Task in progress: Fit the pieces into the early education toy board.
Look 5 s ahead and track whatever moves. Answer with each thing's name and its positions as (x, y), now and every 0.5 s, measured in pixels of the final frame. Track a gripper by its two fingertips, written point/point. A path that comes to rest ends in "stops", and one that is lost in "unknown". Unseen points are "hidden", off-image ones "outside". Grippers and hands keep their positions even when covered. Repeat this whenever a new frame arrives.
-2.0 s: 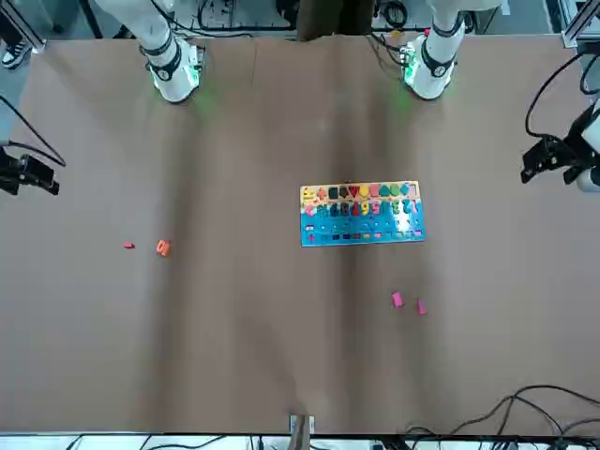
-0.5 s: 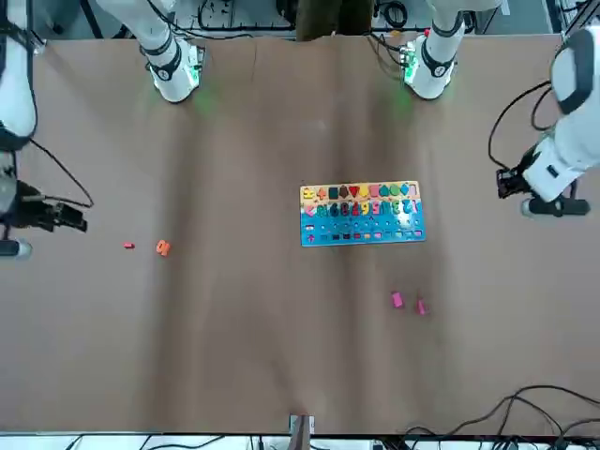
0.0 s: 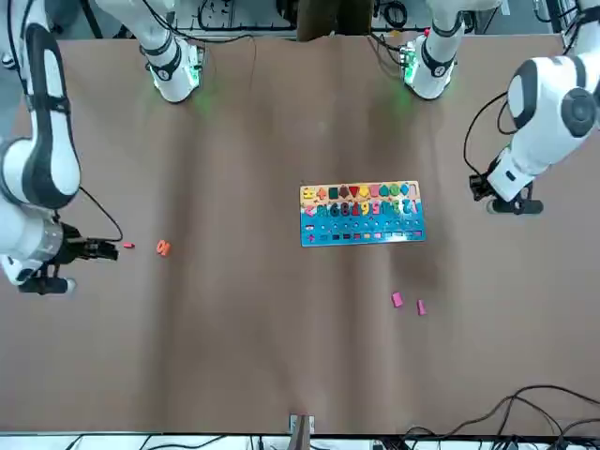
blue and wooden puzzle board: (362, 214) (362, 214) (362, 214) (362, 214) (362, 214) (362, 214) (362, 214) (361, 214) (359, 214) (350, 215) (337, 215)
left gripper: (116, 260)/(118, 251) (139, 269)/(142, 261) (154, 266)/(158, 258) (160, 266)/(165, 258) (163, 265)/(168, 256) (166, 263)/(170, 254) (167, 261)/(171, 253) (168, 259)/(172, 251) stops
right gripper: (475, 201)/(472, 191) (453, 205)/(449, 196) (438, 209)/(433, 200) (433, 212)/(428, 203) (431, 212)/(426, 203) (428, 212)/(424, 202) (426, 212)/(421, 202) (423, 212)/(418, 202) (420, 211)/(415, 203) (412, 212)/(407, 203) (399, 212)/(394, 204)

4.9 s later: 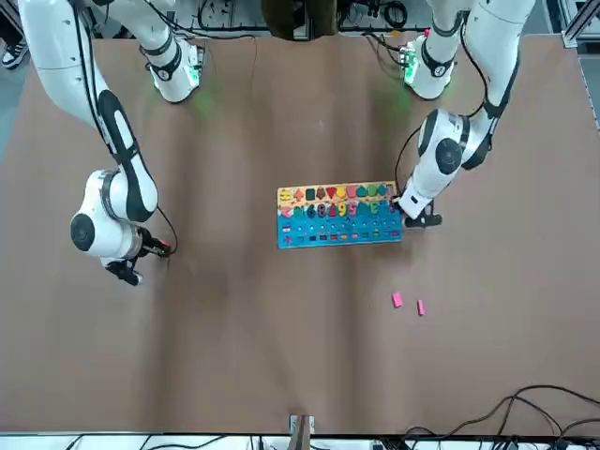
blue and wooden puzzle board: (339, 215) (327, 216) (316, 217) (308, 218) (300, 220) (294, 221) (288, 222) (282, 223) (278, 224) (274, 224) (271, 224)
orange number piece: (163, 247) (162, 247) (161, 247) (158, 248) (155, 250) (157, 248) (166, 239) (178, 231) (193, 223) (208, 216) (220, 212)
left gripper: (167, 256)/(171, 247) (166, 256)/(170, 247) (165, 256)/(169, 247) (162, 256)/(166, 247) (159, 255)/(162, 247) (160, 251)/(163, 243) (170, 241)/(172, 233) (182, 232)/(183, 224) (198, 224)/(199, 216) (213, 216)/(214, 207) (225, 212)/(226, 203)
right gripper: (401, 212)/(397, 203) (390, 213)/(385, 204) (378, 214)/(374, 205) (370, 215)/(366, 206) (363, 216)/(359, 207) (356, 217)/(352, 209) (349, 219)/(345, 210) (344, 220)/(339, 212) (340, 222)/(336, 214) (336, 224)/(332, 215) (345, 232)/(341, 224)

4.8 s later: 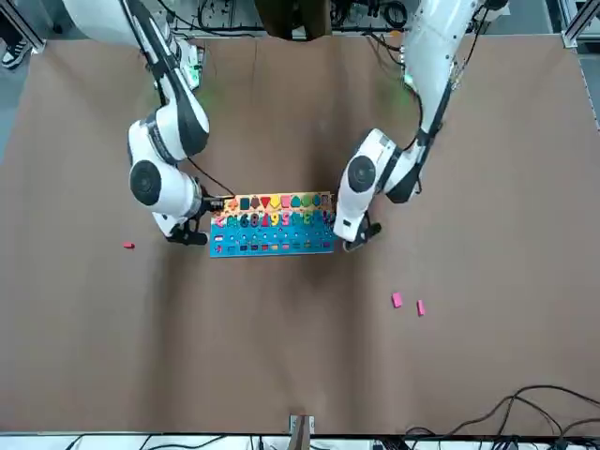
orange number piece: (217, 211) (223, 212) (228, 214) (230, 217) stops
left gripper: (222, 211)/(223, 202) (229, 213)/(230, 204) (235, 215)/(236, 206) (237, 218)/(238, 210) (236, 220)/(237, 212) stops
right gripper: (334, 225)/(330, 217) (362, 243)/(358, 235) (391, 262)/(386, 253) (407, 277)/(404, 268) (416, 292)/(414, 283) (418, 296)/(416, 287) (418, 302)/(422, 297) (416, 306)/(425, 304) stops

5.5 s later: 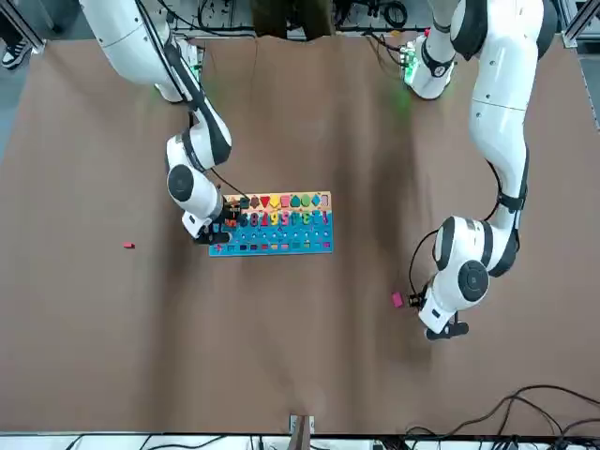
left gripper: (240, 223)/(241, 210) (239, 222)/(240, 208) (236, 220)/(237, 207) (207, 228)/(208, 215) (150, 226)/(151, 213) (110, 227)/(112, 216) (113, 236)/(115, 225) (126, 243)/(128, 234) (130, 245)/(132, 236) stops
right gripper: (414, 306)/(426, 306) (415, 306)/(425, 306) (416, 306)/(424, 306) (416, 306)/(424, 306) (417, 306)/(424, 306) (403, 283)/(411, 283) (375, 254)/(383, 254) (348, 227)/(356, 227) (336, 216)/(344, 216) (328, 211)/(335, 211) (324, 209)/(331, 209)

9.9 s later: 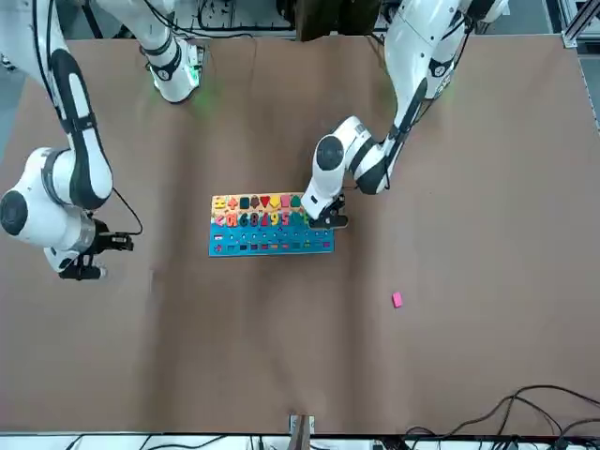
left gripper: (131, 250)/(133, 245) (169, 243)/(171, 238) (194, 242)/(196, 236) (215, 242)/(217, 236) (218, 241)/(220, 236) stops
right gripper: (320, 217)/(331, 217) (320, 213)/(332, 213) (334, 224)/(346, 224) (361, 256)/(372, 256) (380, 292)/(392, 292) (388, 301)/(399, 301) stops

